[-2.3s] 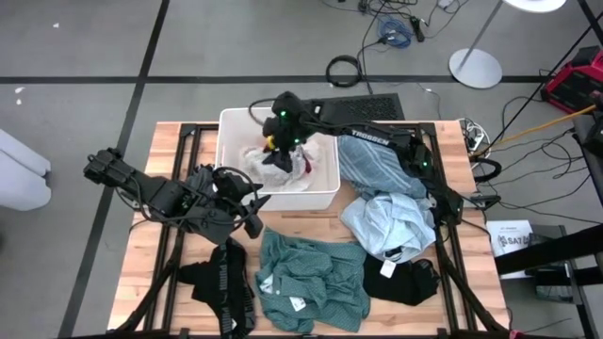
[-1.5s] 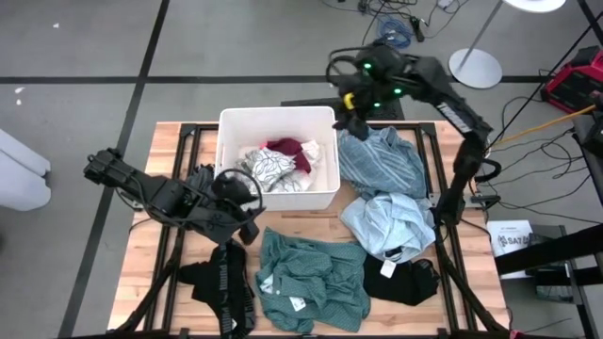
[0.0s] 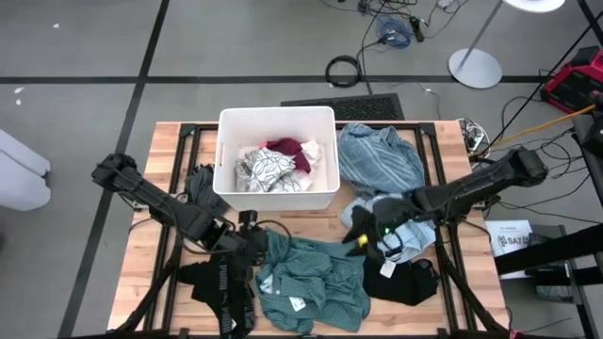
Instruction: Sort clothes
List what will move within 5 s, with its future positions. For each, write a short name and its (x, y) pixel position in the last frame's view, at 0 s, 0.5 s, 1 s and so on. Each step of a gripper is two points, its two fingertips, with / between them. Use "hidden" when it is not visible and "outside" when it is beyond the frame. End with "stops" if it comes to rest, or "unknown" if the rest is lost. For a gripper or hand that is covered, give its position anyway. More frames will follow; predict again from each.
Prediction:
green patterned shirt: (312, 282) (312, 282) (312, 282) (313, 282) (319, 270) (329, 263) stops
robot's left gripper: (266, 242)/(265, 255) (265, 245)/(264, 258) (264, 244)/(266, 256) (267, 242)/(269, 254) (273, 239)/(276, 251) (277, 245)/(281, 257) (282, 258)/(286, 269) (280, 258)/(284, 269) (280, 258)/(284, 269) (280, 260)/(284, 271) (285, 282)/(289, 292)
robot's right gripper: (345, 255)/(342, 244) (329, 267)/(326, 253) (324, 268)/(321, 255) (327, 261)/(327, 260) (364, 204)/(364, 204) (394, 201)/(394, 201) (382, 233)/(377, 217) (375, 250)/(370, 239) (375, 240)/(371, 229) (371, 227)/(371, 227) (369, 224)/(369, 224)

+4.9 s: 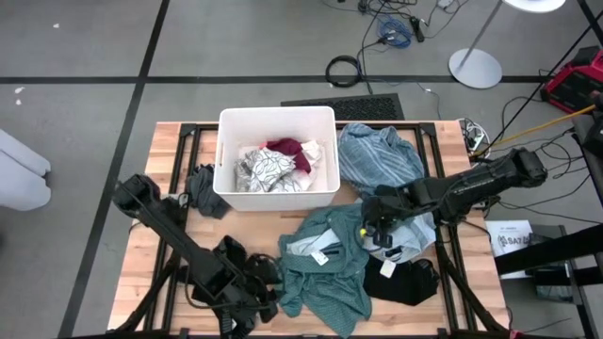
green patterned shirt: (327, 266) (327, 266) (327, 266) (330, 250) (336, 222) (335, 178) (311, 183) (321, 238) (322, 265) (320, 261) (318, 258)
robot's left gripper: (283, 282)/(287, 293) (282, 270)/(288, 279) (286, 274)/(288, 276) (288, 259)/(288, 260) (255, 203)/(255, 203) (215, 147)/(215, 147) (203, 157)/(203, 157) (248, 272)/(248, 272) (266, 263)/(266, 263) (259, 240)/(259, 240) (258, 236)/(262, 240)
robot's right gripper: (369, 224)/(369, 224) (369, 226)/(369, 226) (371, 227)/(371, 227) (364, 218)/(364, 218) (401, 148)/(401, 148) (445, 94)/(445, 94) (392, 138)/(392, 138) (410, 223)/(410, 223) (385, 222)/(385, 222) (370, 217)/(370, 217) (367, 217)/(369, 213)

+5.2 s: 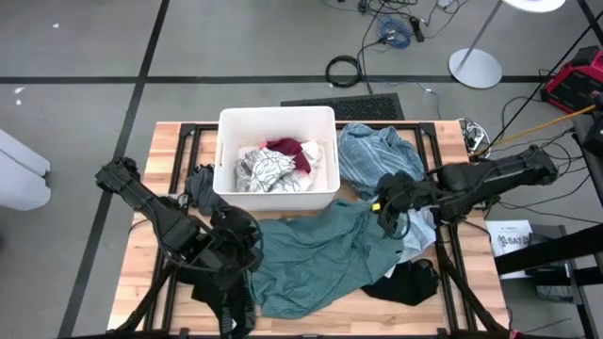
green patterned shirt: (318, 256) (318, 256) (318, 256) (318, 256) (309, 258) (297, 261) (292, 263) stops
robot's left gripper: (258, 228)/(263, 233) (273, 206)/(278, 213) (277, 201)/(281, 208) (277, 199)/(282, 206) (277, 198)/(282, 205) (263, 165)/(268, 171) (242, 148)/(247, 154) stops
robot's right gripper: (372, 210)/(375, 203) (391, 227)/(395, 222) (380, 242)/(384, 238) (373, 247)/(377, 244) (357, 234)/(357, 234) (305, 236)/(305, 236) (275, 269)/(275, 269) (272, 261)/(271, 255) (313, 244)/(313, 236) (340, 239)/(342, 231) (339, 224)/(343, 214)

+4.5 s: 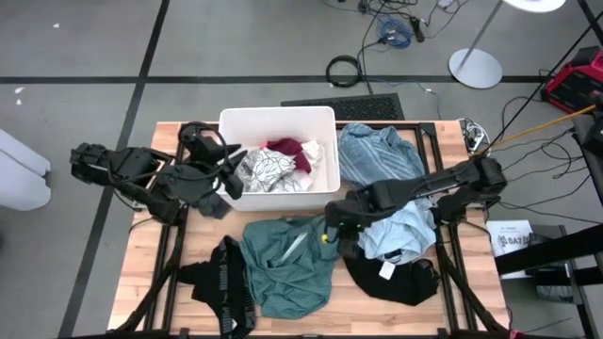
robot's left gripper: (242, 145)/(248, 151) (242, 145)/(248, 151) (242, 145)/(248, 151) (242, 145)/(248, 151) (242, 145)/(248, 151) (243, 148)/(249, 154) (243, 150)/(249, 156) (243, 150)/(249, 156) (243, 150)/(249, 155) (245, 150)/(250, 156) (252, 152)/(257, 158)
robot's right gripper: (340, 238)/(342, 230) (340, 225)/(343, 216) (334, 227)/(340, 217) (336, 226)/(336, 225) (305, 222)/(305, 222) (291, 243)/(290, 241) (298, 246)/(294, 234) (333, 232)/(331, 221) (385, 221)/(389, 212) (396, 234)/(400, 225) (391, 235)/(392, 234)

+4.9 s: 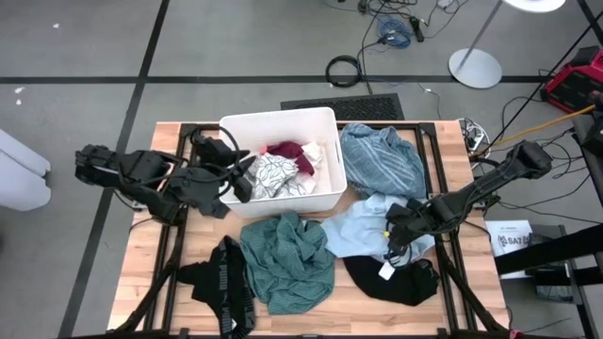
light blue shirt: (381, 230) (380, 228) (376, 207) (381, 185) (380, 183) (379, 184) (379, 184) (379, 185) (379, 186) (376, 192) (368, 207)
robot's left gripper: (251, 152)/(257, 157) (253, 153)/(259, 158) (280, 172)/(283, 181) (332, 210)/(333, 220) (342, 196)/(345, 206) (338, 192)/(342, 204) (335, 185)/(342, 204) (335, 196)/(340, 216) (339, 185)/(345, 204) (345, 190)/(347, 196) (336, 198)/(336, 199)
robot's right gripper: (391, 235)/(393, 230) (382, 225)/(382, 225) (393, 176)/(393, 176) (412, 139)/(412, 139) (412, 139)/(412, 139) (411, 141)/(411, 141) (410, 142)/(410, 142) (411, 143)/(411, 143) (411, 143)/(411, 143) (408, 145)/(408, 145) (399, 186)/(399, 186)

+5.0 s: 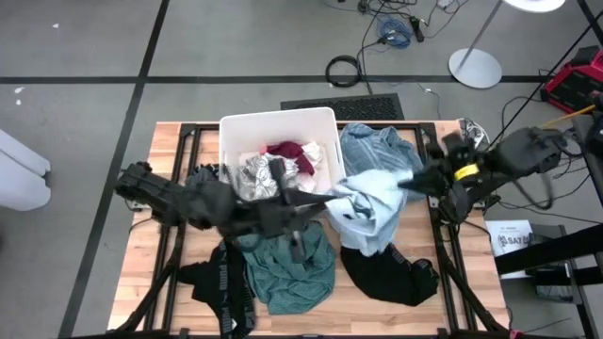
light blue shirt: (368, 207) (354, 209) (339, 210) (324, 212) (324, 213) (337, 210) (353, 207) (380, 204) (423, 201) (405, 214) (380, 216)
robot's left gripper: (336, 198)/(336, 199) (303, 191)/(303, 192) (309, 140)/(309, 141) (312, 134)/(312, 135) (312, 136)/(313, 137) (305, 132)/(306, 133) (330, 161)/(330, 162) (324, 170)/(330, 181) (343, 189)/(345, 203) (358, 166)/(360, 180) (346, 163)/(353, 176)
robot's right gripper: (399, 186)/(399, 186) (396, 209)/(393, 195) (366, 250)/(358, 232) (323, 221)/(324, 207) (303, 204)/(307, 189) (323, 196)/(323, 196) (413, 181)/(413, 181) (432, 176)/(432, 176) (479, 155)/(479, 155) (406, 164)/(406, 164) (357, 160)/(357, 160)

